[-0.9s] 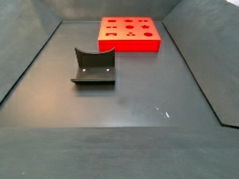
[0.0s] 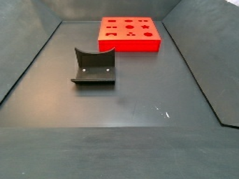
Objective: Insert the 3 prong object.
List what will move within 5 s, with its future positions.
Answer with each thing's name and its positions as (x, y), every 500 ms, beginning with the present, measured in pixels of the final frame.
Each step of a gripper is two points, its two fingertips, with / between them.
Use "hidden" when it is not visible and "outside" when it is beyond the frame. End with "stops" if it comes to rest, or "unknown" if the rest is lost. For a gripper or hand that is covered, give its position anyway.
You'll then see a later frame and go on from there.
brown three-prong peg: hidden hidden (127, 0) (125, 0) (125, 1) (124, 5) (124, 9) (125, 11) (126, 12) (126, 14) (128, 16)
robot gripper: outside outside outside outside outside outside (118, 3)/(131, 3) (118, 5)/(131, 4) (119, 8)/(131, 6) (119, 10)/(131, 8) (121, 12)/(133, 10)

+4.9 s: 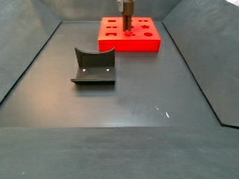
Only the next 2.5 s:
brown three-prong peg: (128, 16) (131, 18) (132, 19) (131, 24) (131, 29) (130, 33)
robot gripper: (121, 12)/(133, 9) (124, 14)/(136, 12) (125, 16)/(137, 14) (125, 21)/(136, 19) (124, 26)/(135, 24) (124, 30)/(134, 28)

